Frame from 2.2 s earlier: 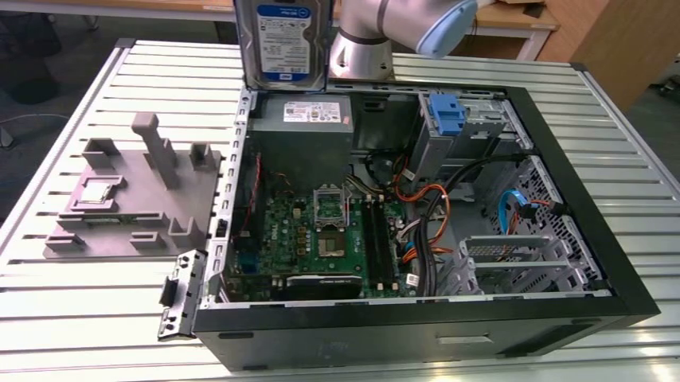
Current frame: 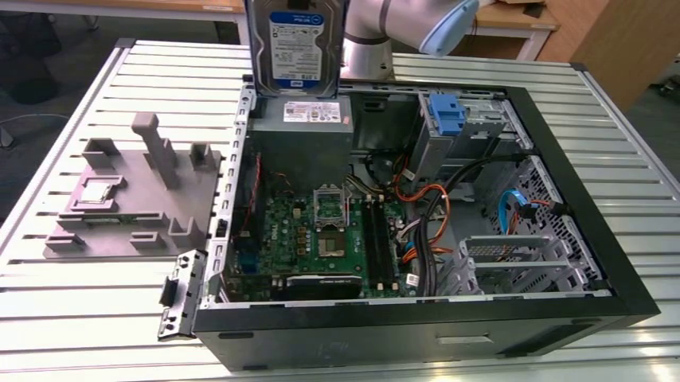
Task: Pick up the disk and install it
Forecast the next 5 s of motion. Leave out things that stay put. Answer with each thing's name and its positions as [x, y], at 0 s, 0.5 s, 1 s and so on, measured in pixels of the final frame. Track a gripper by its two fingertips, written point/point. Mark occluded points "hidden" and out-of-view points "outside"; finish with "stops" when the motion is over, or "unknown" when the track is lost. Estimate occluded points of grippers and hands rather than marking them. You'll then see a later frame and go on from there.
hard disk in blue caddy: [296, 41] [296, 44] [297, 45] [297, 47] [297, 49] [299, 51] [302, 53] [309, 54] [318, 55] [329, 56] [340, 56]
gripper: [300, 2]/[300, 13] [301, 3]/[301, 15] [301, 5]/[301, 17] [301, 6]/[301, 18] [301, 9]/[302, 21] [302, 11]/[302, 24] [306, 13]/[306, 26] [313, 14]/[314, 27] [322, 15]/[323, 28] [332, 16]/[334, 29] [344, 17]/[346, 29]

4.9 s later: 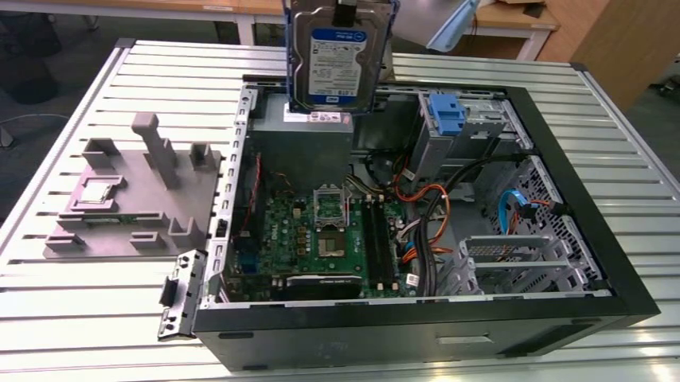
hard disk in blue caddy: [338, 56] [348, 56] [358, 57] [367, 57] [377, 57] [381, 59] [384, 62] [386, 66] [388, 71] [390, 75] [390, 79]
gripper: [341, 16]/[343, 29] [353, 17]/[355, 30] [363, 17]/[366, 30] [373, 18]/[376, 31] [383, 18]/[386, 31] [388, 19]/[392, 32] [390, 23]/[394, 36] [392, 27]/[396, 41] [394, 32]/[398, 46] [395, 37]/[400, 51] [396, 41]/[401, 55]

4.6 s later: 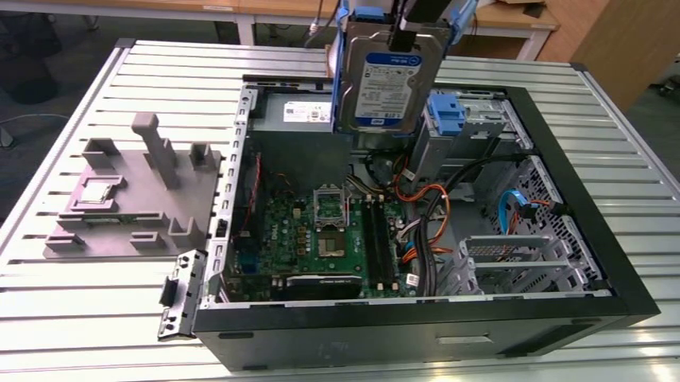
hard disk in blue caddy: [390, 76] [391, 80] [391, 83] [392, 87] [393, 91] [394, 95] [395, 99] [396, 102] stops
gripper: [396, 38]/[400, 52] [397, 41]/[401, 56] [398, 45]/[402, 59] [399, 48]/[403, 63] [400, 53]/[404, 68] [401, 57]/[406, 72] [402, 61]/[407, 77] [403, 65]/[408, 81] stops

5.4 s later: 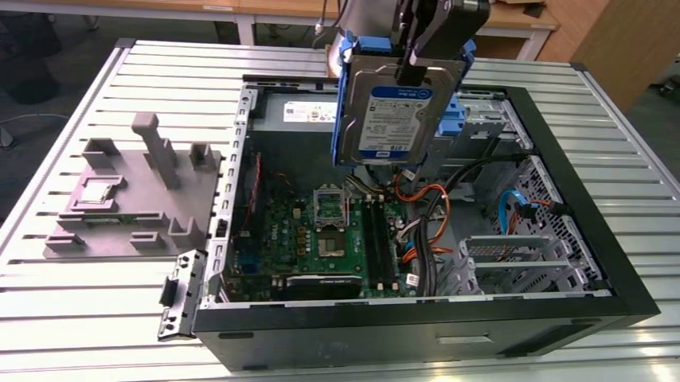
hard disk in blue caddy: [397, 107] [397, 108] [398, 109] [398, 111] [398, 112] [399, 115] [399, 116] [399, 116] [400, 118] [401, 121] [402, 125]
gripper: [404, 68]/[409, 85] [404, 69]/[409, 86] [405, 70]/[410, 87] [405, 71]/[410, 88] [406, 73]/[411, 90] [407, 76]/[412, 93] [407, 77]/[412, 94] [407, 77]/[412, 94] [407, 78]/[413, 95] [408, 81]/[414, 99] [409, 85]/[415, 104]

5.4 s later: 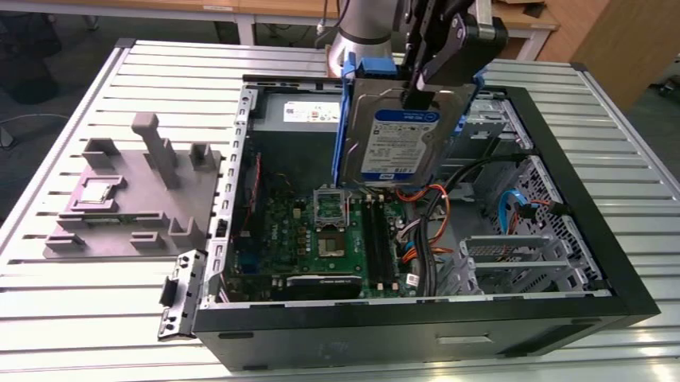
hard disk in blue caddy: [403, 128] [403, 132] [404, 136] [405, 140] [406, 145] [406, 150] [407, 154] [409, 158] [411, 159] [418, 159] [427, 159]
gripper: [410, 89]/[416, 108] [412, 93]/[417, 113] [413, 97]/[419, 117] [414, 100]/[420, 120] [415, 105]/[421, 126] [416, 110]/[423, 131] [418, 115]/[424, 137] [419, 119]/[425, 141] [420, 119]/[427, 141] [427, 119]/[434, 141] [438, 119]/[446, 141]

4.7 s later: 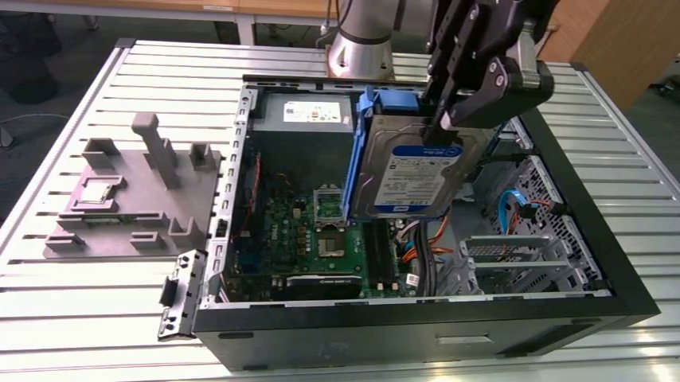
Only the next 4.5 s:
hard disk in blue caddy: [421, 159] [431, 159] [438, 160] [440, 163] [442, 166] [443, 170] [445, 176] [446, 181] [448, 185] [450, 189]
gripper: [431, 119]/[438, 141] [443, 120]/[450, 141] [450, 120]/[458, 141] [451, 121]/[459, 143] [452, 124]/[461, 147] [454, 130]/[463, 153] [457, 136]/[465, 159] [458, 140]/[467, 164] [460, 145]/[469, 169] [462, 148]/[471, 174]

